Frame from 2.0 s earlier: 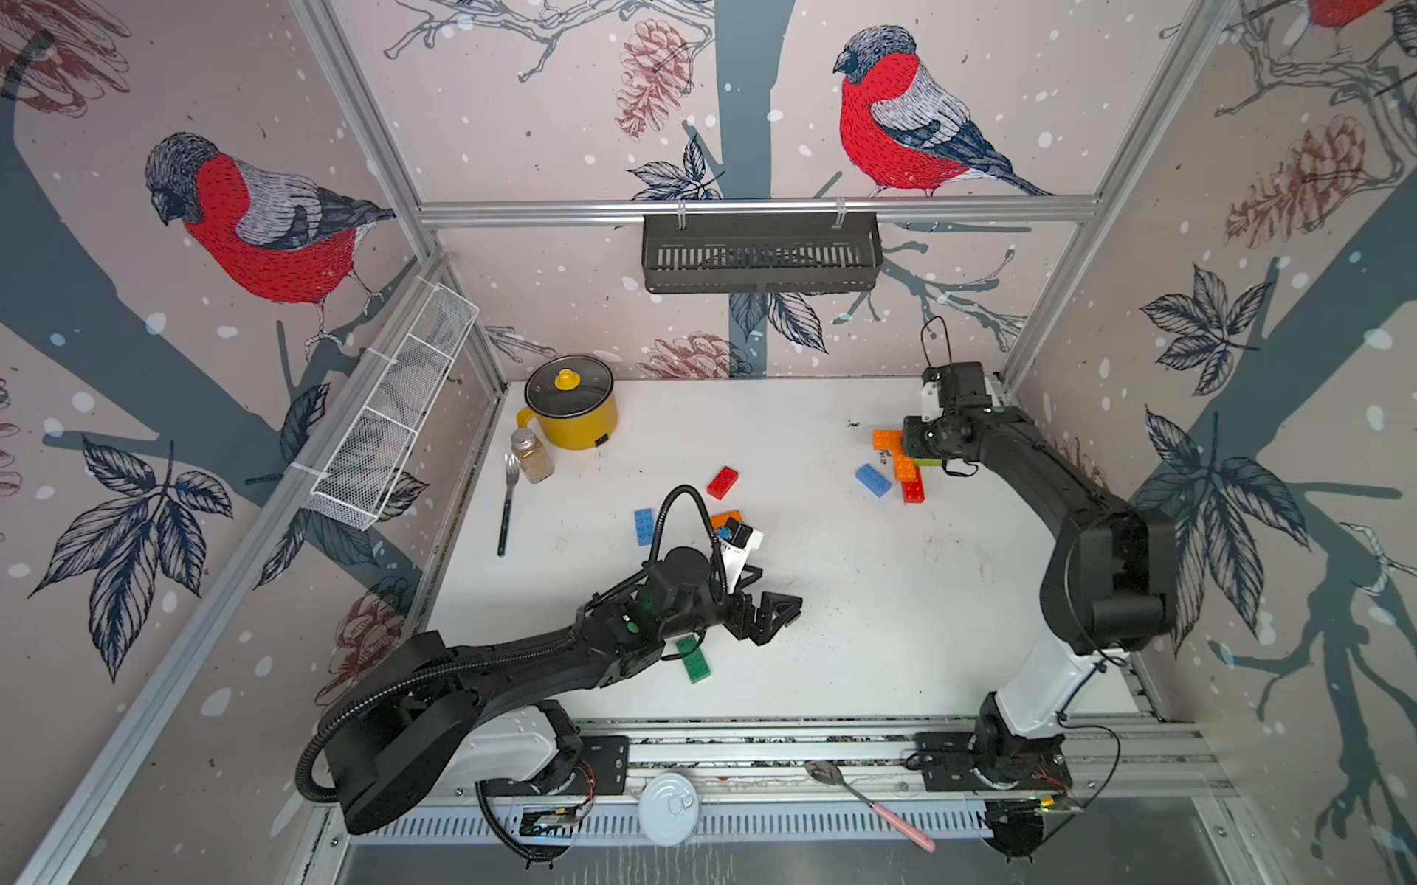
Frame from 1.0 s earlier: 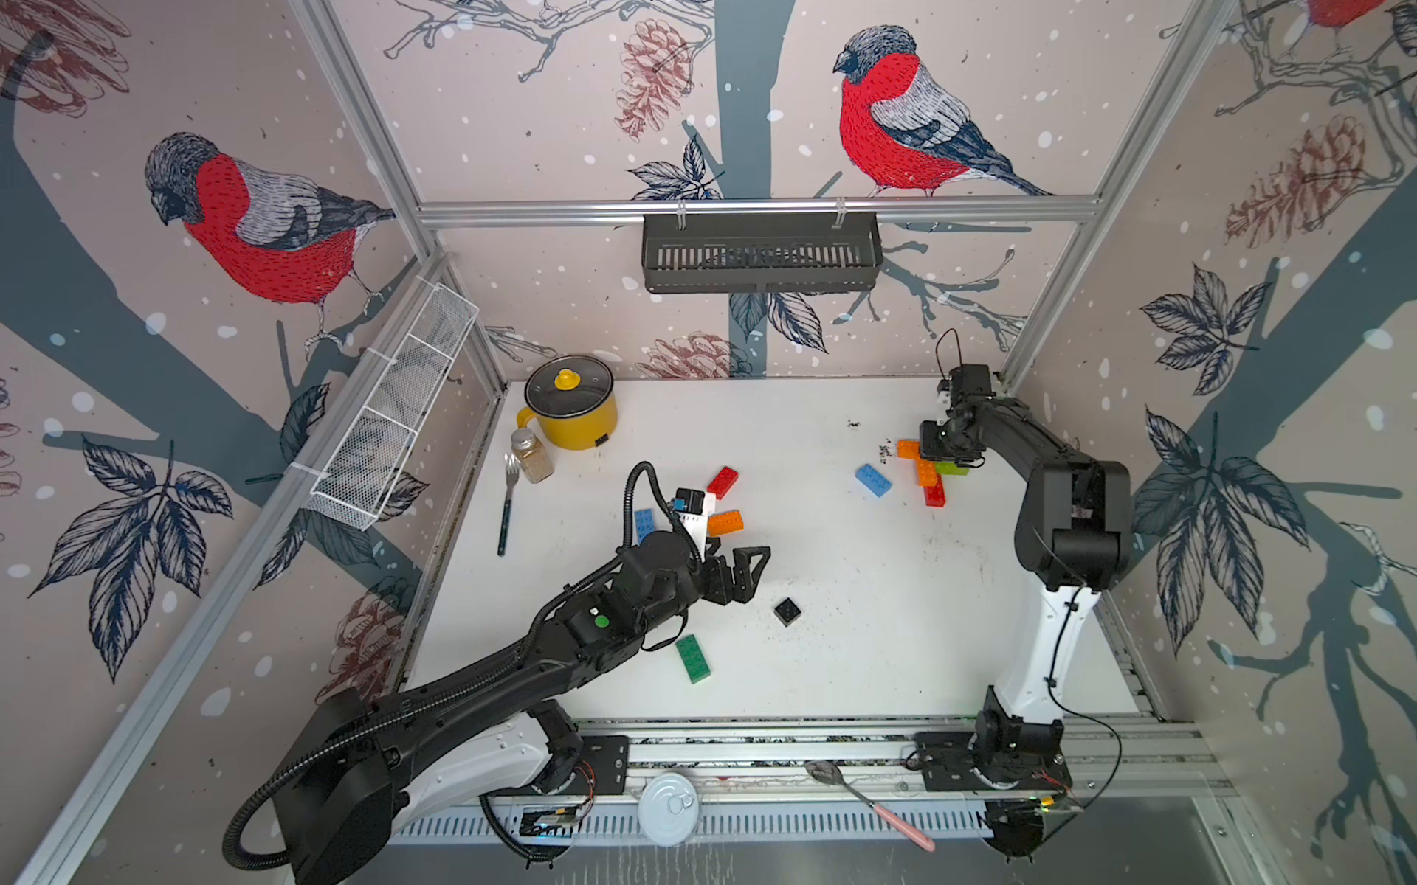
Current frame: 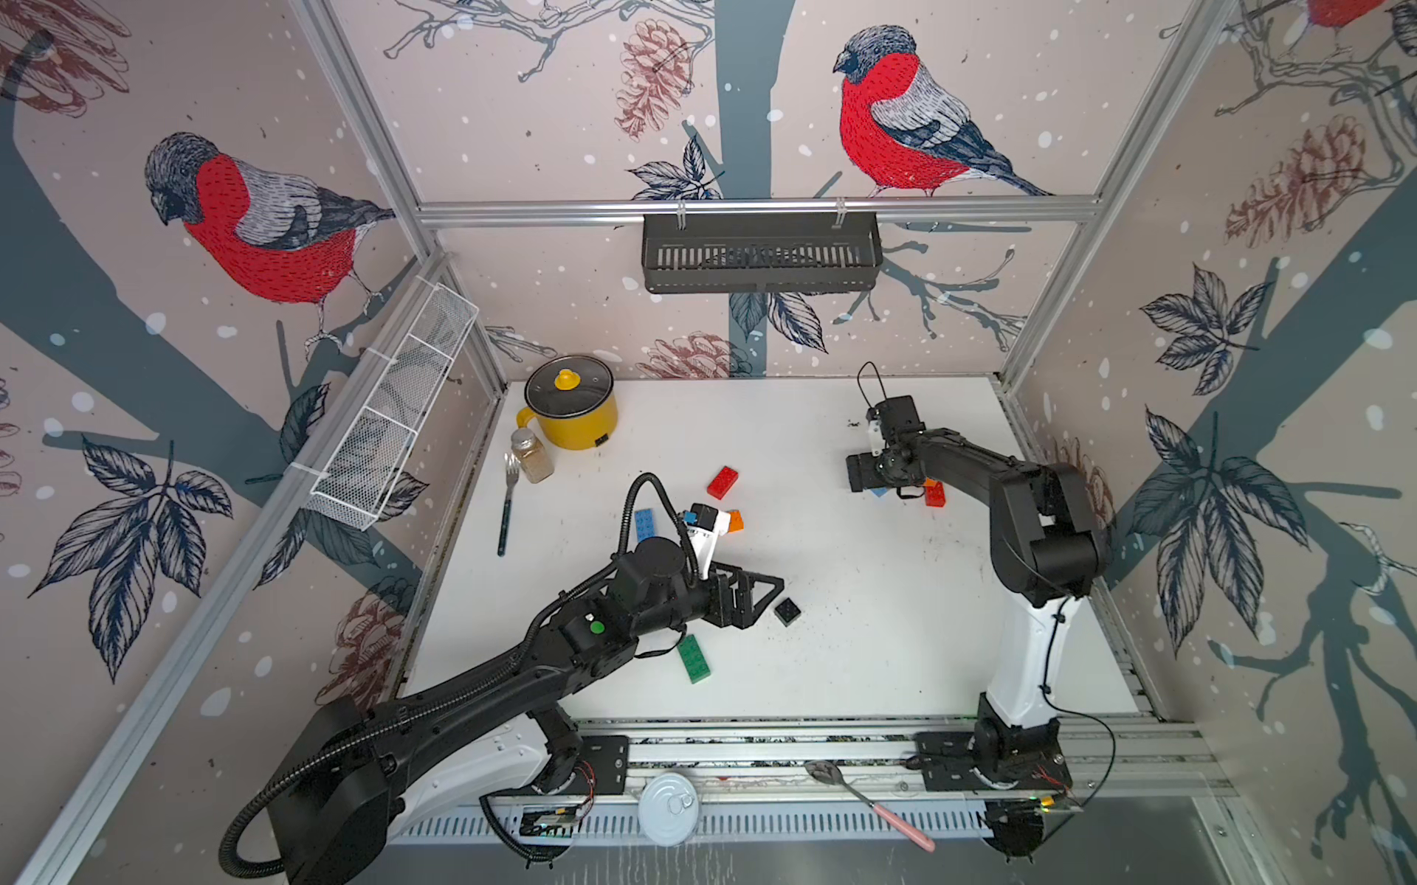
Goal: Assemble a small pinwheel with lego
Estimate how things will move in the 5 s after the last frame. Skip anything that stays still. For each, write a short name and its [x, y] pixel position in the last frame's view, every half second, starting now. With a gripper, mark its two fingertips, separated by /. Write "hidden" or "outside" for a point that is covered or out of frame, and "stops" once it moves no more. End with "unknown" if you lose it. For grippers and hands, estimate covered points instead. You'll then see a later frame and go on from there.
blue lego brick: [872, 478] hidden hidden [832, 555] hidden hidden [826, 562] stops
robot's left gripper: [743, 572]/[782, 584] [721, 553]/[766, 559] [676, 555]/[727, 549] [660, 560]/[712, 551] [651, 557]/[703, 545] [624, 539]/[670, 519] [631, 535]/[662, 522] [635, 531]/[653, 523] [642, 523]/[659, 517] [782, 517]/[801, 515] [815, 525]/[833, 524]
robot's right gripper: [849, 479]/[891, 474] [852, 489]/[869, 486] [829, 522]/[844, 520] [823, 571]/[839, 572] [808, 572]/[839, 574] [783, 546]/[833, 541] [820, 552]/[868, 545] [819, 555]/[866, 548] [825, 542]/[872, 540] [878, 510]/[925, 526] [889, 517]/[936, 534]

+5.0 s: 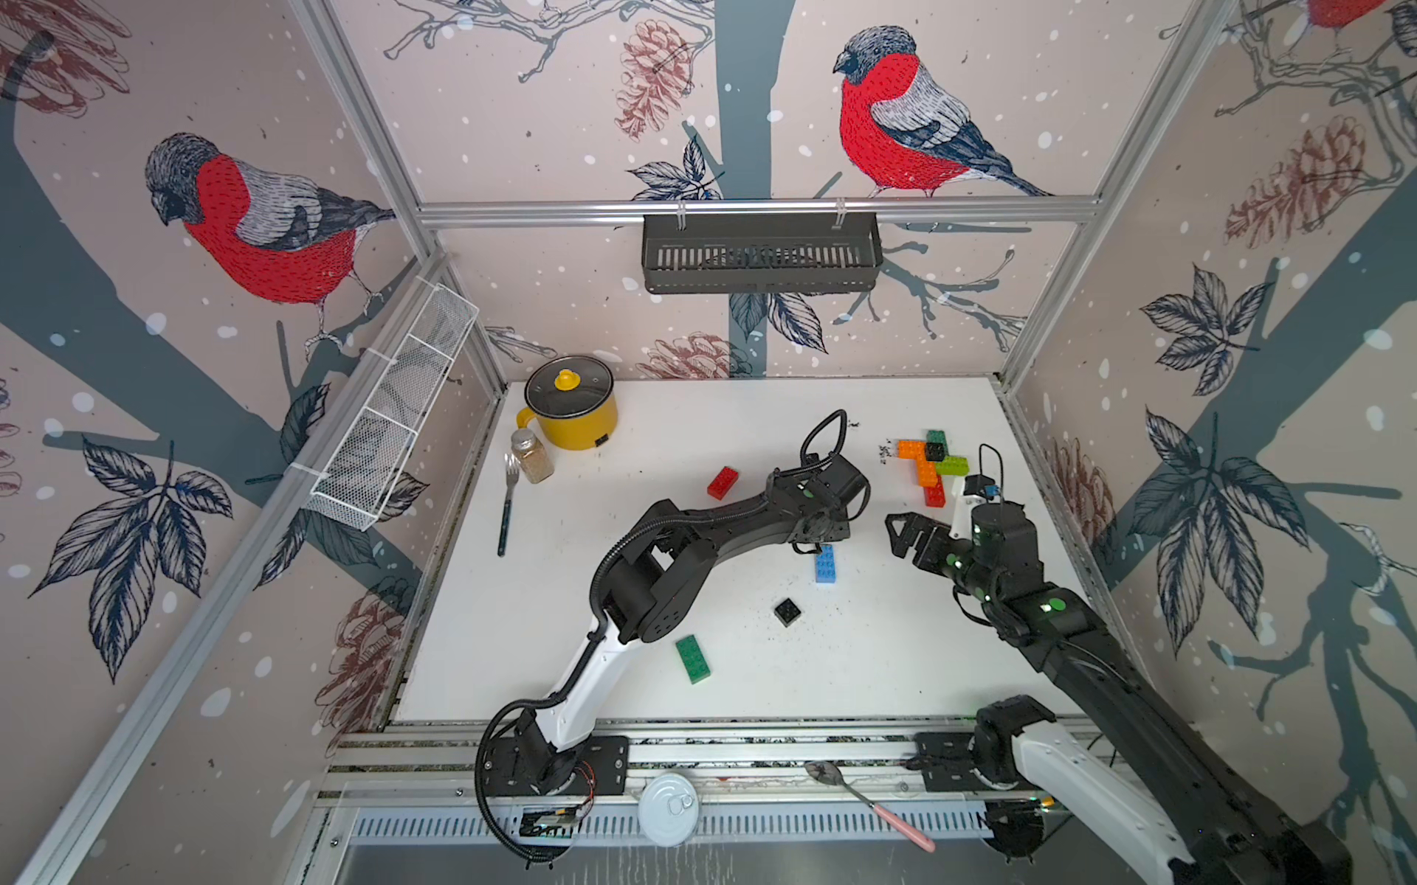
robot's left gripper: [815, 525]/[833, 524] [815, 528]/[833, 527] [815, 534]/[836, 532] [810, 536]/[833, 533] [815, 528]/[846, 524] [760, 532]/[816, 524] [674, 654]/[723, 637] [687, 666]/[715, 654] [716, 612]/[733, 606] [757, 546]/[773, 543] [768, 541]/[790, 540]
robot's right gripper: [889, 517]/[936, 534] [884, 523]/[931, 539] [881, 528]/[927, 542] [877, 532]/[922, 545] [877, 531]/[922, 544] [881, 526]/[926, 539] [857, 533]/[903, 540] stops

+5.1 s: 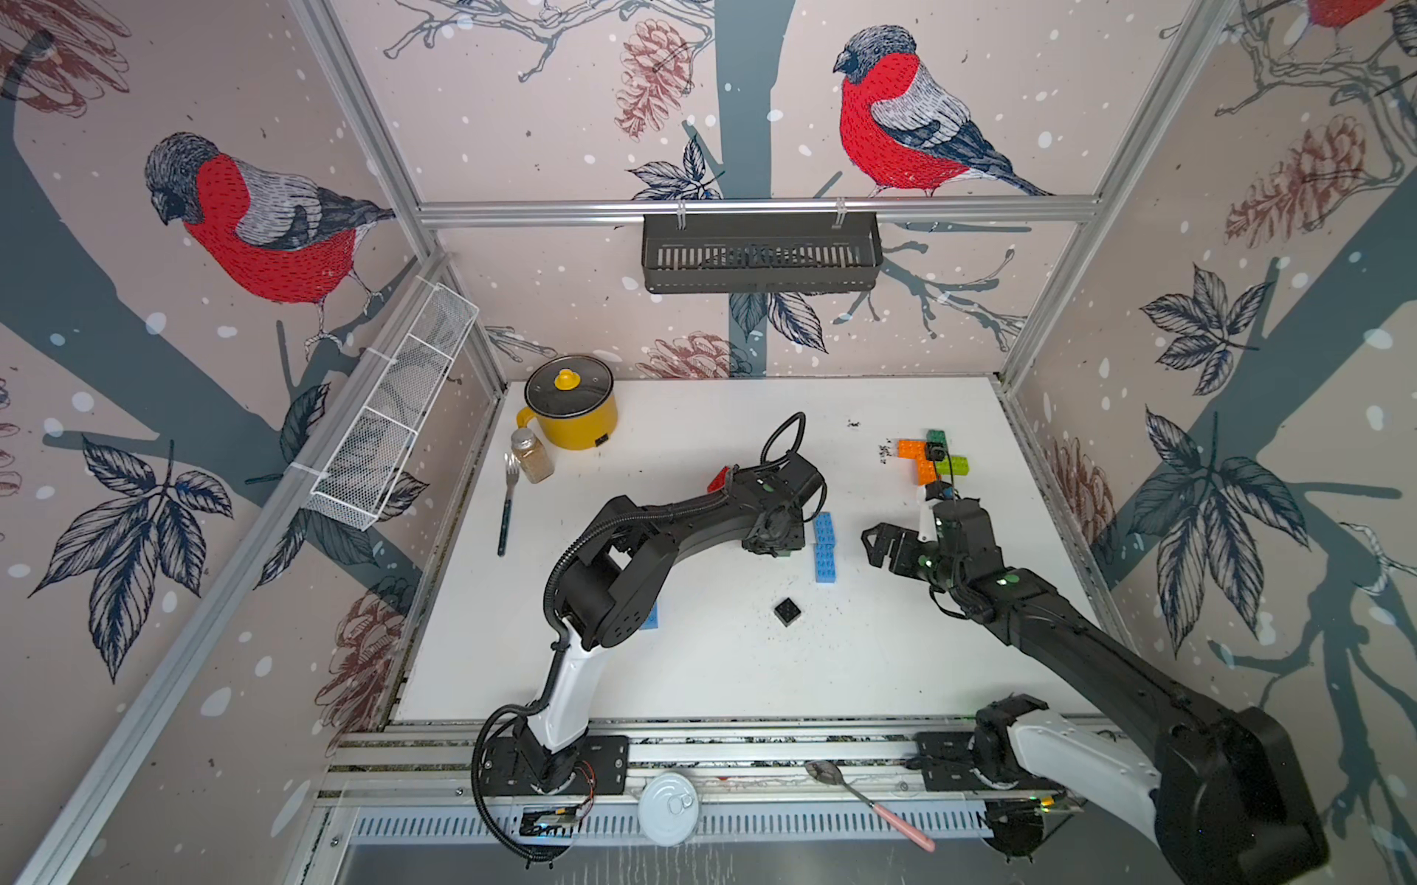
robot's left gripper: [766, 539]/[791, 538] [739, 526]/[792, 524] [709, 546]/[759, 546] [705, 547]/[756, 547] [703, 550]/[753, 548] [700, 550]/[751, 548] [699, 550]/[750, 547] [699, 550]/[749, 548] [696, 547]/[746, 545] [678, 566]/[722, 570] [682, 564]/[728, 570]
robot's right gripper: [863, 535]/[911, 547] [863, 541]/[893, 548] [847, 539]/[862, 542] [833, 534]/[846, 536] [832, 537]/[846, 539] [832, 532]/[846, 534] [831, 519]/[845, 521] [830, 516]/[844, 519] [838, 514]/[855, 517] [769, 524]/[806, 521] [763, 534]/[794, 532]

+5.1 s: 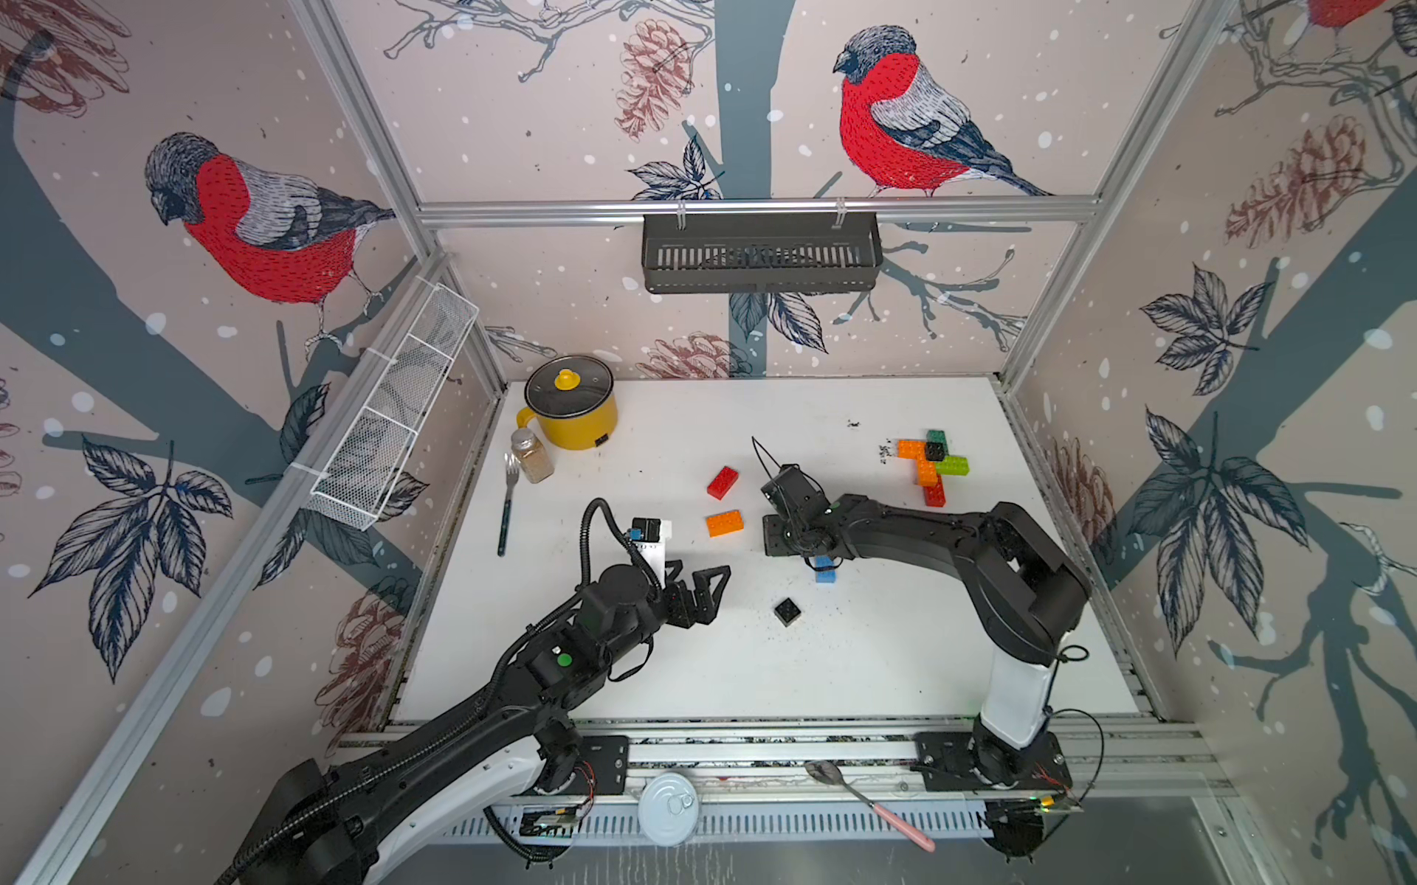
robot's left gripper: [682, 563]/[728, 569] [681, 563]/[727, 570] [681, 563]/[727, 570] [715, 540]/[758, 552] [743, 561]/[780, 591] stops
robot's right gripper: [764, 536]/[793, 534] [766, 534]/[789, 533] [768, 536]/[786, 535] [793, 512]/[810, 511] [823, 538]/[841, 539] [822, 538]/[840, 539] [824, 540]/[841, 540] [822, 539]/[840, 540] [820, 542]/[838, 542] [817, 537]/[835, 537] [838, 547]/[856, 546]

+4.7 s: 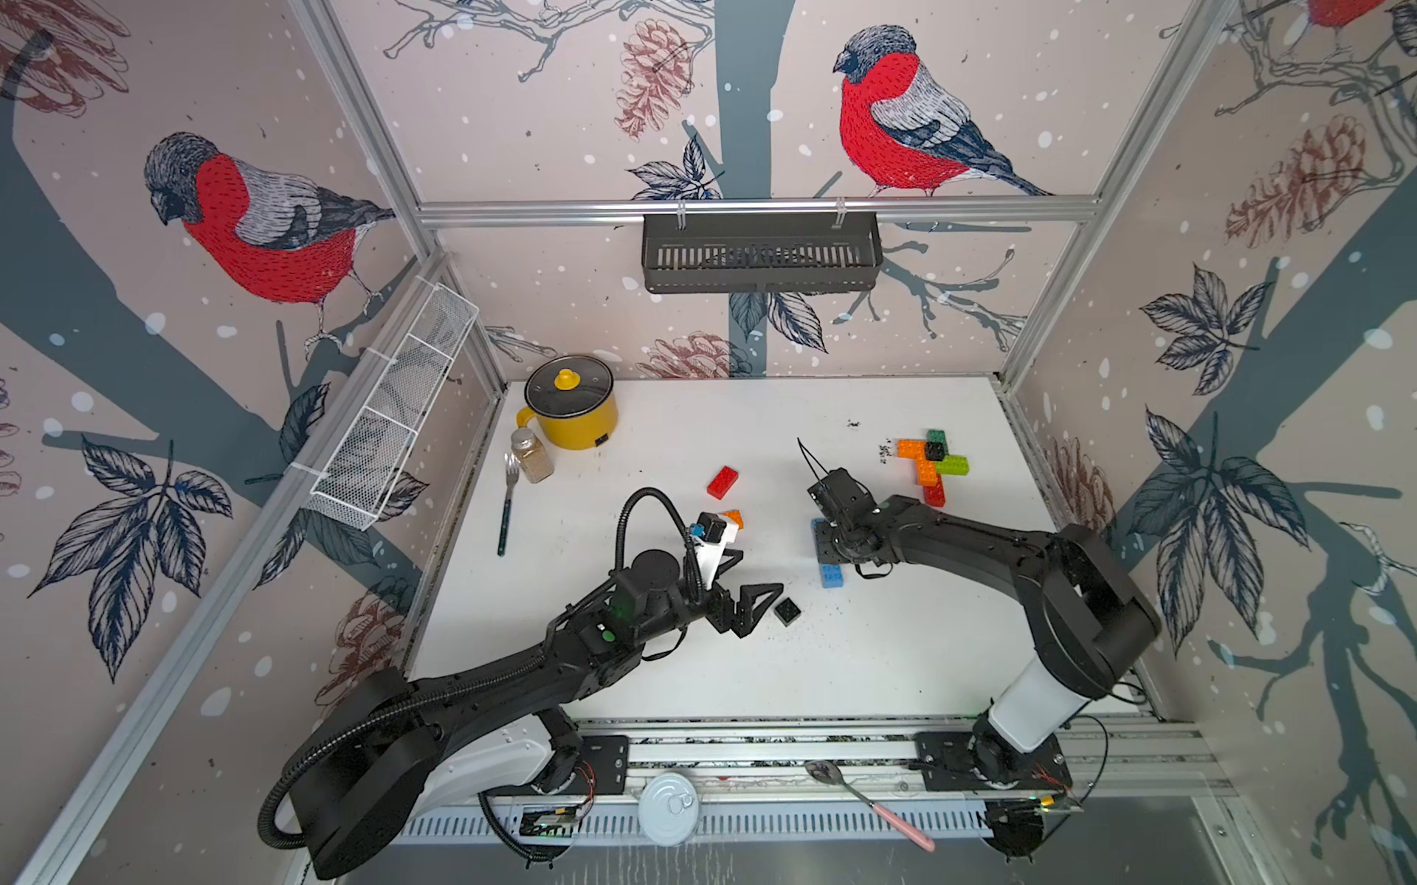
orange lego brick: [724, 522] [724, 522] [724, 522] [724, 522] [724, 522] [728, 523] [737, 527] [740, 529] [752, 538] [778, 559] [786, 566]
robot's left gripper: [744, 555]/[781, 588] [742, 554]/[780, 586] [742, 553]/[781, 585] [708, 530]/[752, 545] [699, 508]/[740, 508] [718, 523]/[754, 526] [725, 534]/[752, 539] [723, 539]/[747, 545] [737, 546]/[747, 549] [762, 569]/[774, 578] [768, 575]/[780, 586]
robot's right gripper: [826, 544]/[844, 543] [835, 543]/[853, 543] [821, 537]/[855, 536] [822, 525]/[874, 525] [847, 538]/[896, 543] [847, 537]/[892, 542] [845, 540]/[889, 546] [847, 540]/[891, 547] [842, 540]/[884, 549] [816, 532]/[855, 540] [802, 524]/[838, 534]

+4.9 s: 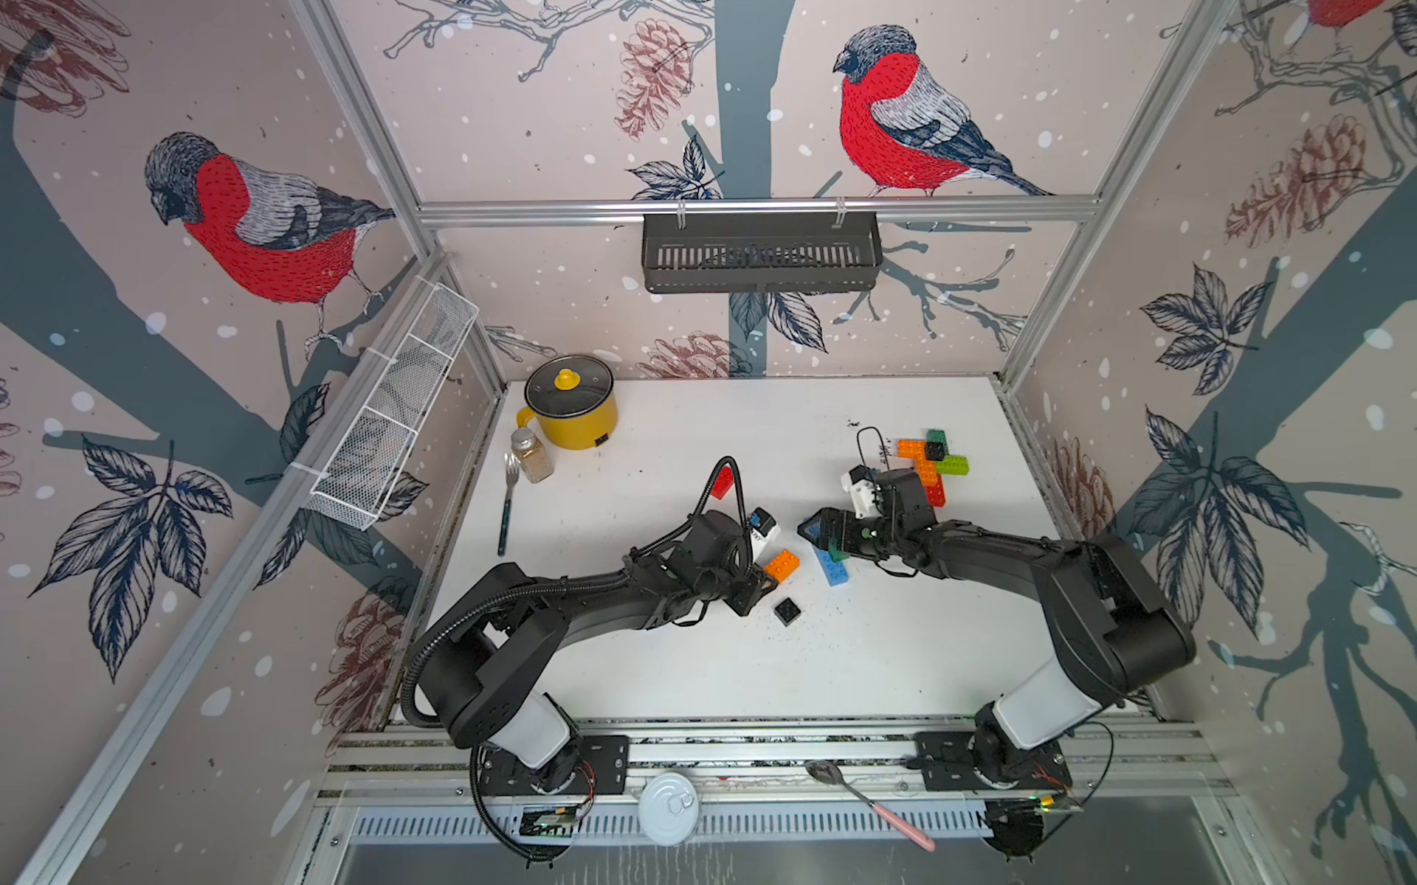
orange lego brick: [779, 566] [810, 562] [814, 557] [819, 556] stops
robot's left gripper: [764, 574]/[776, 584] [792, 566]/[804, 578] [797, 563]/[809, 575] [799, 562]/[811, 574] stops
robot's right gripper: [799, 529]/[835, 538] [842, 517]/[879, 530] [844, 543]/[884, 554] stops

